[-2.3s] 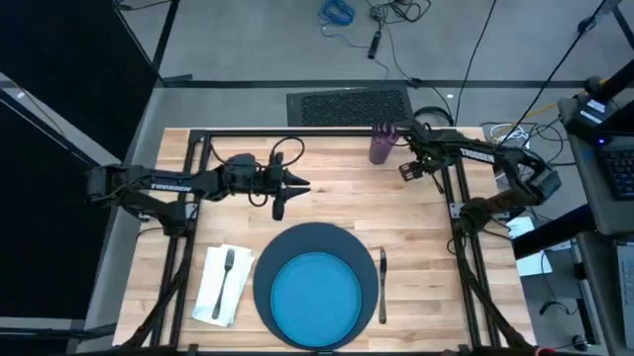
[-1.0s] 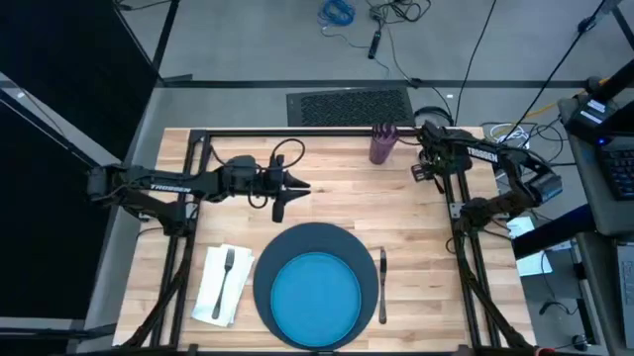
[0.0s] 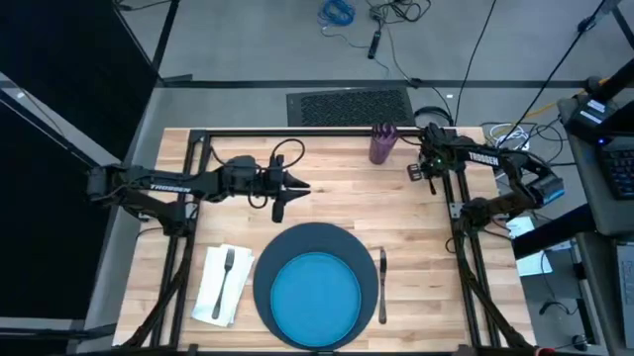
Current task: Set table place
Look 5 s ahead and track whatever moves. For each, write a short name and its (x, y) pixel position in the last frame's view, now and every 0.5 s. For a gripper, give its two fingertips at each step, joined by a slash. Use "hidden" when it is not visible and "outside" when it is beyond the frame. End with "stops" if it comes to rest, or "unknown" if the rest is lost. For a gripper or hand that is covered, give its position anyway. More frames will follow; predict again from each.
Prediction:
metal spoon: (427, 171) (429, 173) (425, 183) (417, 220) hidden (405, 283) stops
left gripper: (310, 186)/(310, 192) (310, 186)/(310, 192) (310, 186)/(310, 192) (310, 186)/(310, 192) (310, 186)/(310, 192) (310, 185)/(310, 191) (310, 185)/(310, 191) (310, 185)/(310, 191) (311, 184)/(311, 190) (310, 180)/(310, 186) (306, 163)/(307, 169)
right gripper: (426, 174)/(430, 173) (428, 176)/(432, 175) (424, 185)/(428, 184) (416, 223)/(420, 222) (414, 265)/(418, 264) (407, 282)/(411, 281) (402, 287)/(406, 286) (400, 287)/(406, 286) (397, 286)/(409, 284) (395, 279)/(408, 276) (384, 254)/(395, 248)

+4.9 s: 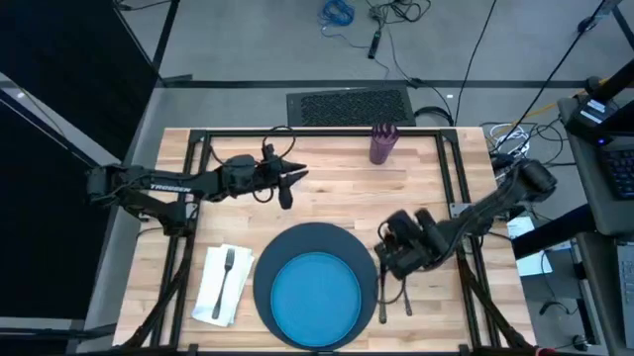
purple cup: (382, 143) (382, 143) (382, 143) (382, 143) (382, 143) (382, 143) (382, 143) (385, 146) (392, 155) (393, 178) (381, 205)
left gripper: (306, 165)/(308, 171) (304, 153)/(305, 159) (291, 117)/(292, 123) (310, 98)/(311, 103) (318, 109)/(318, 114) (323, 116)/(323, 121) (325, 118)/(325, 123) (327, 124)/(327, 129) (332, 141)/(332, 146) (324, 164)/(324, 169) (294, 166)/(295, 172)
right gripper: (387, 263)/(400, 259) (370, 216)/(373, 206) (390, 143)/(387, 133) (394, 130)/(387, 122) (394, 131)/(386, 122) (393, 133)/(384, 125) (390, 138)/(381, 132) (390, 145)/(384, 140) (398, 154)/(392, 150) (400, 177)/(394, 173) (390, 204)/(384, 201)

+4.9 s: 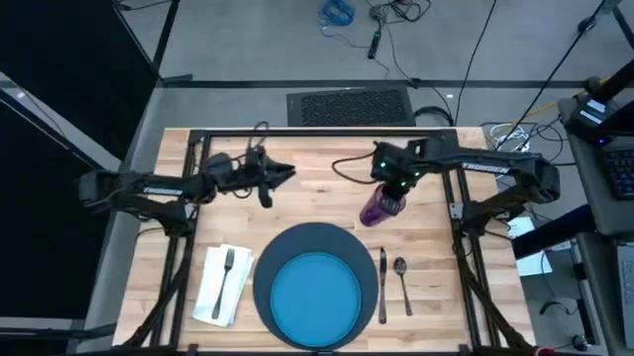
purple cup: (382, 205) (376, 206) (370, 208) stops
left gripper: (294, 166)/(295, 172) (293, 167)/(294, 173) (292, 168)/(293, 174) (291, 168)/(292, 175) (291, 168)/(292, 175) (278, 166)/(280, 173) (260, 164)/(262, 170) (240, 162)/(243, 167) (246, 168)/(249, 173) (248, 176)/(251, 181) (250, 183)/(253, 189)
right gripper: (391, 204)/(385, 201) (383, 206)/(377, 204) (374, 208)/(368, 206) (368, 208)/(361, 207) (373, 202)/(361, 201) (396, 196)/(388, 189) (415, 194)/(413, 182) (398, 210)/(396, 198) (391, 218)/(388, 207) (395, 225)/(391, 215) (395, 229)/(391, 220)

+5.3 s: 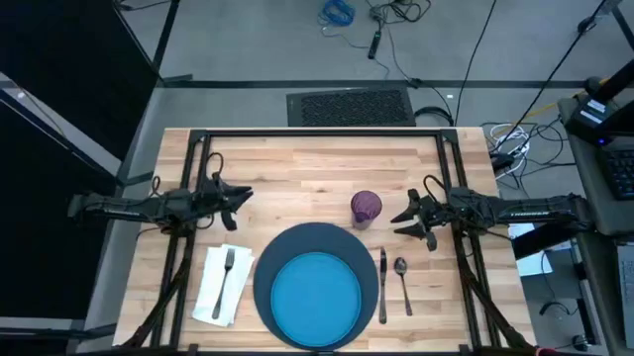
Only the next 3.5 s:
left gripper: (252, 187)/(254, 193) (248, 183)/(250, 189) (252, 198)/(254, 203) (255, 224)/(254, 230) (253, 219)/(252, 225) (251, 213)/(251, 219) stops
right gripper: (393, 231)/(390, 222) (389, 215)/(389, 205) stops

